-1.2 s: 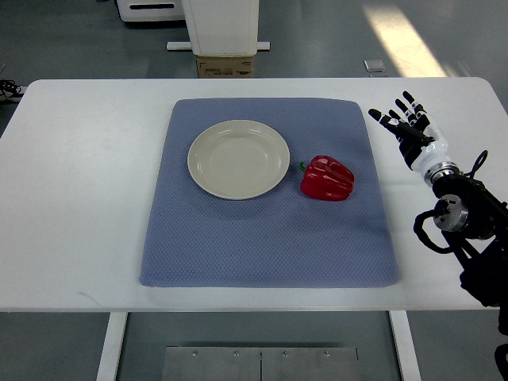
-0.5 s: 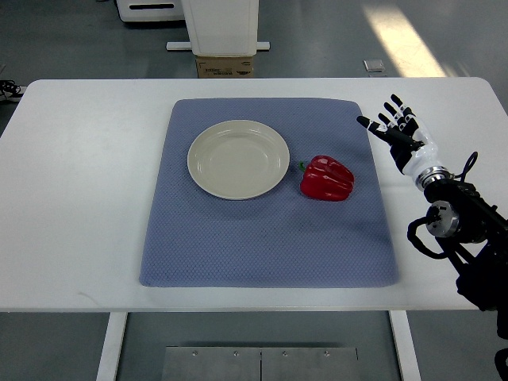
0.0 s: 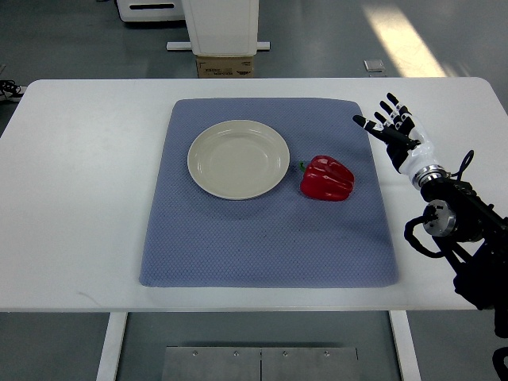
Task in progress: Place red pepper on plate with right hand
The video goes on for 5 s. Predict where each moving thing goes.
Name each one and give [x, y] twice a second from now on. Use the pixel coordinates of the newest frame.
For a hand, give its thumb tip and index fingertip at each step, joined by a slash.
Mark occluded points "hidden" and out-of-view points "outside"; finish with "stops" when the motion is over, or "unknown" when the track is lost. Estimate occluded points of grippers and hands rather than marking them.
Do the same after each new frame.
red bell pepper: [326, 179] [326, 179] [326, 179] [326, 179] [326, 179] [326, 179] [326, 179] [326, 179] [326, 179] [326, 177] [320, 158]
right robot hand: [354, 117]/[375, 113] [352, 120]/[374, 113] [350, 122]/[373, 112] [348, 125]/[371, 112] [334, 138]/[357, 115] [315, 167]/[327, 116] [309, 181]/[306, 116] [315, 190]/[306, 129] [321, 198]/[308, 140] [321, 199]/[307, 153] [314, 179]/[302, 136]

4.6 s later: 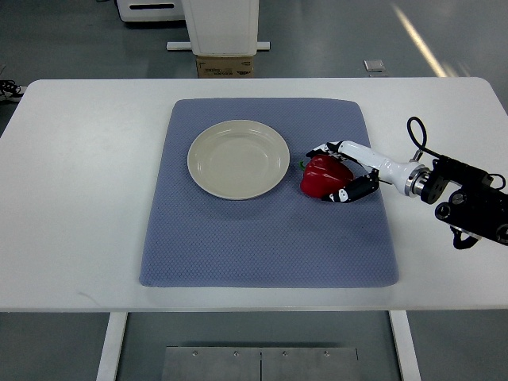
red bell pepper: [326, 177] [319, 154] [306, 136] [273, 139] [239, 142] [240, 149] [245, 155] [245, 158] stops
right robot hand: [321, 198]/[306, 156] [313, 175]/[302, 132] [299, 157]/[291, 113] [265, 159]/[258, 116] [231, 161]/[225, 119] [231, 166]/[227, 125] [236, 171]/[235, 127] [237, 174]/[240, 121] [247, 162]/[258, 107] [269, 124]/[296, 82] [311, 108]/[340, 82]

